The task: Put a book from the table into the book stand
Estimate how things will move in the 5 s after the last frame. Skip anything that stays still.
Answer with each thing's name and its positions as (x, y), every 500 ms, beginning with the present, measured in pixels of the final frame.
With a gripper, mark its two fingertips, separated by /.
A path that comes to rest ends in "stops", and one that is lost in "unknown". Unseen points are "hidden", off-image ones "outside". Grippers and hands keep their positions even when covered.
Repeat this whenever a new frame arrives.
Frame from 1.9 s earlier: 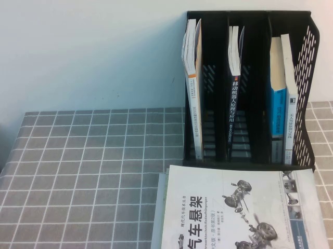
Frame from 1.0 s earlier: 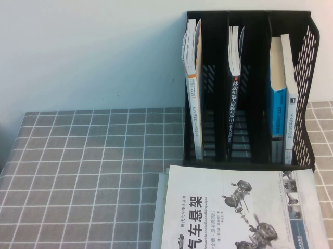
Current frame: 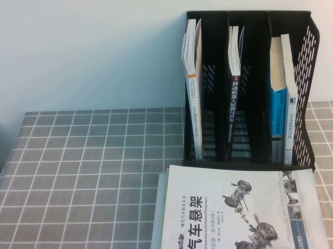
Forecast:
white book with car suspension cover: (243, 216) (243, 216) (243, 216) (243, 216) (243, 216) (218, 216) (208, 216) stops
robot's left gripper: outside outside outside (87, 194)/(87, 194) (123, 182)/(123, 182) (118, 174)/(118, 174) (123, 201)/(139, 185) (121, 218)/(130, 199) (125, 218)/(133, 198) (150, 218)/(158, 200) (151, 221)/(159, 207)
robot's right gripper: outside outside outside outside outside (293, 218)/(294, 218) (284, 218)/(284, 218) stops

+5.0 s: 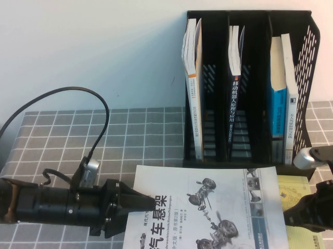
white book with car suspension cover: (207, 216) (203, 211) (185, 179) (163, 115) (158, 29) (151, 32) (153, 43) (159, 50) (163, 57) (166, 62) (189, 77)
robot's left gripper: (151, 221)/(159, 207) (154, 214)/(156, 211) (140, 165)/(143, 162) (117, 88)/(121, 85) outside outside (106, 5)/outside outside (124, 3)/(131, 0) (129, 12)/(136, 9) (178, 34)/(185, 32)
robot's right gripper: (283, 220)/(283, 220) (285, 221)/(285, 221) (321, 161)/(321, 161) (328, 139)/(328, 139) (328, 139)/(328, 139) (326, 139)/(326, 139) (326, 139)/(326, 139) (325, 139)/(325, 139) (325, 139)/(325, 139) (315, 132)/(315, 132) (314, 130)/(314, 130)

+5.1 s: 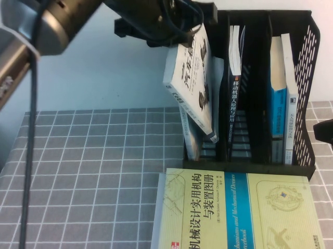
white book with car suspension cover: (194, 81) (199, 87) (203, 87) stops
robot's left gripper: (185, 39)/(192, 37) (193, 40)/(212, 40) outside outside (162, 96)/(162, 96) (160, 107)/(160, 107) (82, 91)/(82, 91) outside outside outside outside
robot's right gripper: (314, 130)/(314, 130) (313, 131)/(313, 131) (312, 179)/(312, 179) outside outside outside outside stops

